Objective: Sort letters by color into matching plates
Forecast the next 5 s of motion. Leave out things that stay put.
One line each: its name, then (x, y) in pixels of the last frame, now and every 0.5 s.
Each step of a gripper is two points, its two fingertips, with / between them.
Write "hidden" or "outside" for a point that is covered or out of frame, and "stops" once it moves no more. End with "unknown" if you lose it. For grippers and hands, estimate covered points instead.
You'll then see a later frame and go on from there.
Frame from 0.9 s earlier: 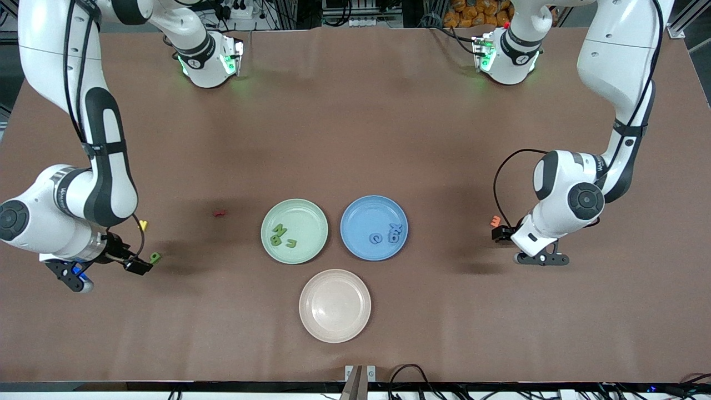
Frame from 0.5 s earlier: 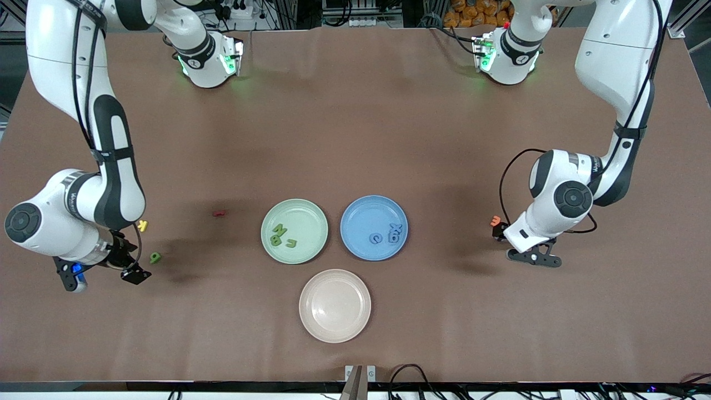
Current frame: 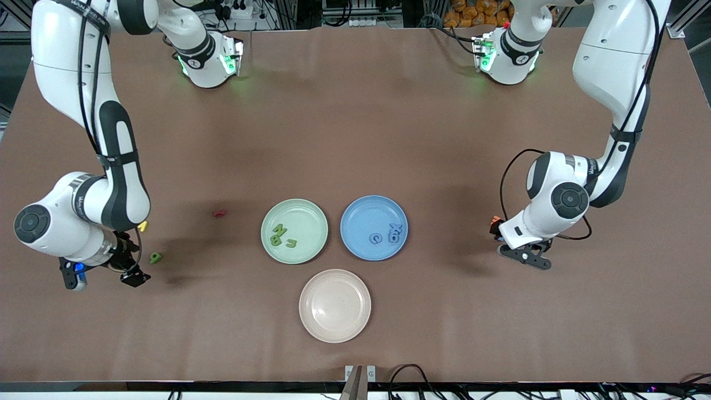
robot's left gripper: (497, 238)/(527, 248) (491, 233)/(519, 245) (491, 233)/(519, 244) (494, 232)/(521, 244) (494, 231)/(521, 242) (502, 236)/(513, 240) (503, 236)/(513, 240) (504, 239)/(514, 242) (485, 237)/(495, 239) (461, 231)/(471, 232) (435, 225)/(446, 225)
robot's right gripper: (138, 251)/(147, 278) (141, 246)/(149, 272) (145, 246)/(152, 271) (151, 250)/(157, 268) (154, 255)/(157, 263) (154, 255)/(157, 262) (155, 256)/(161, 261) (159, 260)/(167, 262) (183, 266)/(192, 266) (224, 257)/(232, 255) (259, 244)/(267, 242)

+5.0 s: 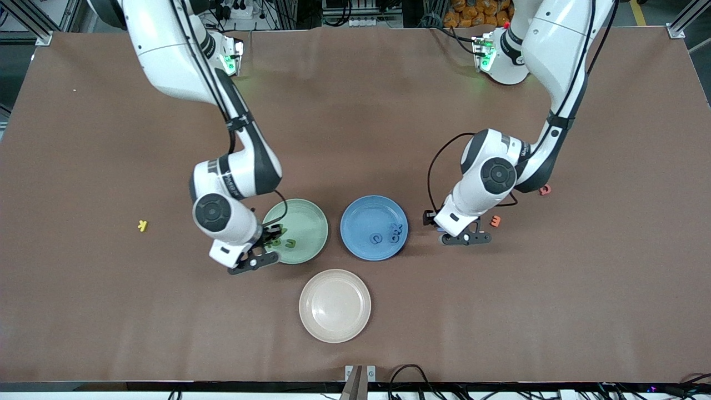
robot's left gripper: (435, 225)/(445, 225) (413, 218)/(423, 216) (394, 209)/(404, 207) (379, 207)/(389, 205) (370, 210)/(392, 206) (385, 211)/(413, 210) (424, 221)/(453, 220) (468, 227)/(497, 229) (501, 230)/(531, 234) (522, 226)/(554, 230) (564, 220)/(600, 222)
robot's right gripper: (260, 244)/(269, 241) (284, 232)/(292, 229) (274, 235)/(299, 227) (232, 249)/(262, 239) (163, 260)/(196, 250) (116, 259)/(151, 253) (82, 250)/(119, 246) (57, 217)/(96, 215) (59, 183)/(98, 187) (54, 158)/(94, 166) (50, 168)/(91, 180)

